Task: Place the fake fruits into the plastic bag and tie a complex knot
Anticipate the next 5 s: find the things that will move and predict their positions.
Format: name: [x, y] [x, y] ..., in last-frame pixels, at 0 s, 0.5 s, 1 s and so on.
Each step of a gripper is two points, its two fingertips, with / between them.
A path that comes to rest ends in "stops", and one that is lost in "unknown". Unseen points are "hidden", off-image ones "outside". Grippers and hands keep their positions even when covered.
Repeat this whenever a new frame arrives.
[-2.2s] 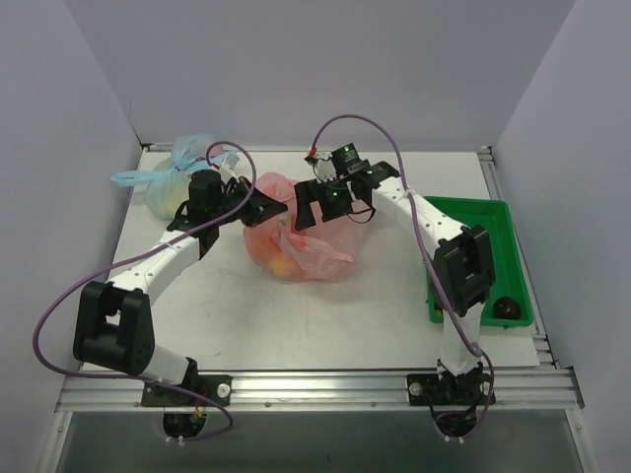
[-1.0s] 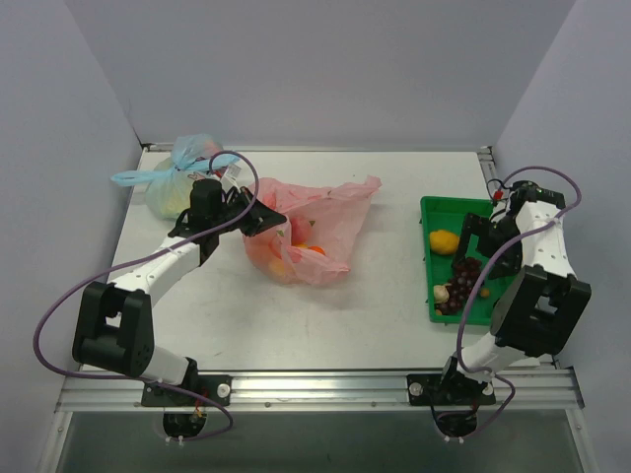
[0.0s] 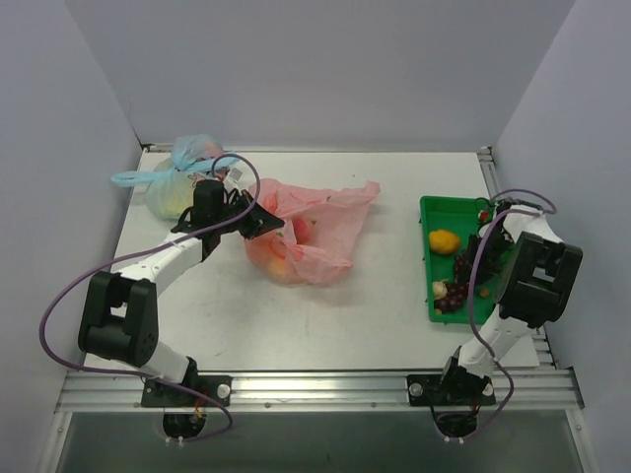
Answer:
pink plastic bag: [307, 231] [307, 230] [307, 230] [299, 231] [279, 234] [278, 237] [280, 233] stops
dark red grape bunch: [457, 284] [457, 249] [409, 215] [336, 206] hidden hidden [294, 240] stops
robot's left gripper: [283, 222]/[283, 222] [283, 221]/[283, 221] [284, 220]/[284, 220] [284, 213]/[284, 213] [278, 206]/[278, 206] [275, 214]/[275, 214] [278, 235]/[278, 235] [281, 239]/[281, 239] [280, 242]/[280, 242] stops
robot's right gripper: [462, 285]/[465, 286] [482, 245]/[485, 247] [418, 207]/[421, 210] [341, 199]/[344, 202] [282, 227]/[285, 228] [289, 233]/[313, 236] [365, 236]/[388, 225] [469, 289]/[497, 276] [495, 304]/[520, 286] [496, 318]/[514, 301] [498, 311]/[512, 298]

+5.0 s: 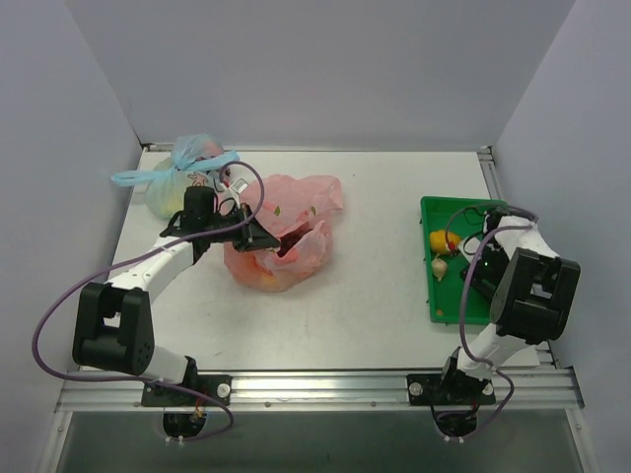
pink plastic bag: [282, 233] [281, 233] [278, 232] [278, 234] [279, 233] [280, 233] [279, 234] [287, 217] [295, 216] stops
dark round fruit: hidden [378, 201] [299, 231] hidden hidden hidden hidden [290, 213] [299, 213] stops
pinkish-red peach: hidden [297, 228] hidden hidden [297, 225] [297, 225] [297, 225] [312, 227] [316, 233] stops
robot's left gripper: [279, 244]/[279, 244] [279, 241]/[279, 241] [280, 223]/[280, 223] [277, 220]/[277, 220] [275, 218]/[275, 218] [275, 223]/[275, 222] [273, 223]/[273, 223] [259, 189]/[267, 188] [231, 189]/[253, 203] [294, 262]/[304, 297] [305, 250]/[310, 287]
robot's right gripper: [496, 306]/[510, 293] [379, 201]/[395, 197] [291, 232]/[304, 230] [275, 228]/[297, 228] [306, 219]/[325, 218] [341, 213]/[353, 187] [326, 200]/[326, 199] [344, 215]/[344, 215] [339, 239]/[339, 239] [339, 241]/[339, 241] [340, 244]/[340, 244]

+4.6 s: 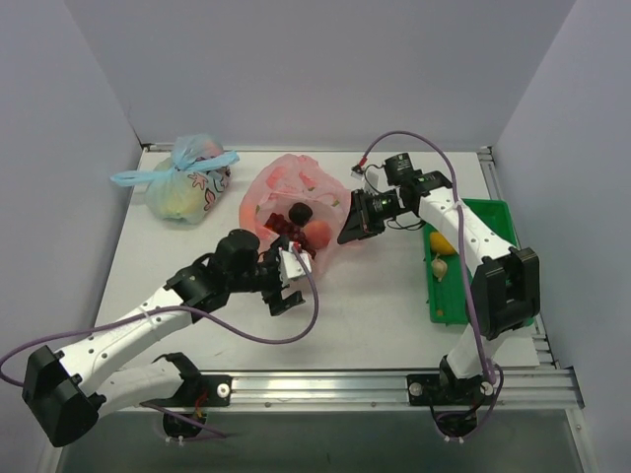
pink plastic bag: [297, 216] [297, 216] [300, 216] [315, 222] [299, 250] stops
dark round fruit: [300, 213] [300, 213] [300, 215] [306, 228] hidden hidden hidden hidden hidden hidden hidden
robot's left gripper: [296, 263]/[305, 299] [305, 250]/[311, 287] [308, 265]/[309, 271] [265, 202]/[265, 202] [225, 181]/[225, 181] [241, 147]/[262, 174] [336, 186]/[353, 218] [351, 190]/[361, 206] [356, 195]/[356, 195] [344, 184]/[344, 184] [349, 184]/[349, 184]
robot's right gripper: [339, 242]/[339, 242] [340, 244]/[340, 244] [345, 240]/[345, 240] [363, 196]/[363, 196] [371, 194]/[371, 194] [364, 186]/[364, 186] [356, 187]/[357, 189] [358, 184]/[358, 184] [365, 176]/[367, 184] [384, 195]/[397, 178] [348, 223]/[358, 188]

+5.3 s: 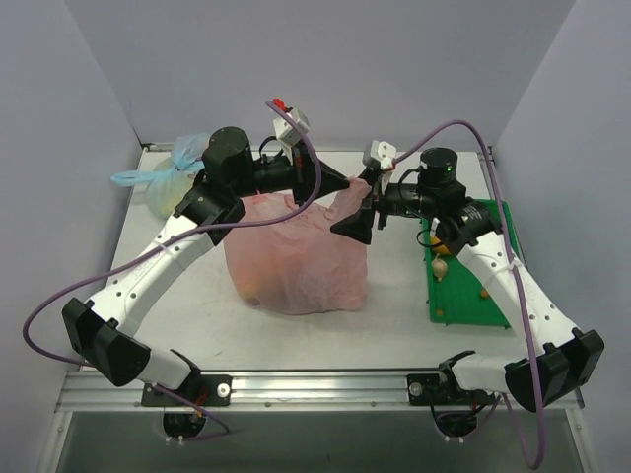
pink plastic bag: [297, 252] [297, 252] [297, 252] [300, 254] [305, 257] [307, 263] [310, 267] [307, 265] [302, 266] stops
robot's left gripper: [349, 181]/[349, 181] [343, 167]/[343, 167] [291, 171]/[307, 206] [305, 199]/[312, 232] [305, 251]/[306, 255] [309, 269]/[309, 269] [311, 276]/[311, 276] [311, 232]/[322, 260] [300, 178]/[318, 198] [314, 188]/[329, 199] [317, 193]/[317, 193]
robot's right gripper: [331, 227]/[337, 199] [330, 230]/[330, 229] [334, 229]/[334, 229] [337, 234]/[337, 234] [340, 231]/[340, 231] [335, 241]/[335, 241] [333, 247]/[333, 247] [333, 250]/[333, 250] [328, 251]/[328, 251] stops

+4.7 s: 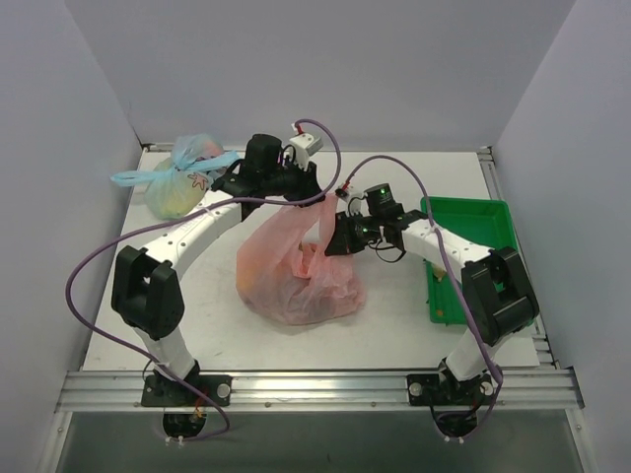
robot's left gripper: [321, 193]/[326, 197] [296, 187]/[296, 187] [293, 196]/[293, 196] [289, 196]/[289, 196] [288, 200]/[288, 200] [282, 192]/[282, 192] [273, 191]/[273, 191] [233, 204]/[252, 225] [251, 223]/[261, 241] [268, 243]/[269, 244] [266, 240]/[267, 240]
robot's right gripper: [326, 254]/[326, 254] [328, 239]/[332, 238] [322, 206]/[342, 193] [280, 211]/[295, 190] [264, 237]/[275, 215] [257, 230]/[263, 226] [261, 249]/[261, 249] [260, 257]/[260, 257] [259, 261]/[259, 261] [264, 262]/[268, 257] [294, 242]/[303, 225]

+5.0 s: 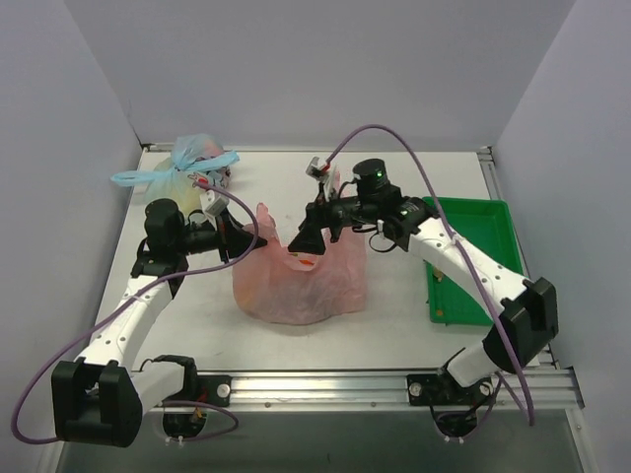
pink plastic bag: [300, 265] [301, 265] [301, 266] [305, 273] [307, 276] [308, 278] [310, 278] [313, 278] [313, 279] [313, 281] [313, 284]
robot's left gripper: [267, 240]/[267, 240] [266, 242]/[267, 242] [275, 241]/[275, 242] [306, 250]/[306, 251] [312, 246]/[312, 247] [315, 250]/[315, 250] [320, 248]/[320, 248] [321, 251]/[322, 252] [298, 237]/[303, 253] [277, 195]/[286, 214] [290, 203]/[293, 227]
robot's right gripper: [289, 247]/[298, 231] [352, 214]/[368, 206] [332, 228]/[332, 228] [317, 236]/[317, 236] [319, 251]/[321, 241] [317, 251]/[319, 236] [315, 256]/[317, 235] [316, 250]/[317, 240] [318, 244]/[318, 244] [316, 250]/[316, 250] [315, 261]/[315, 261]

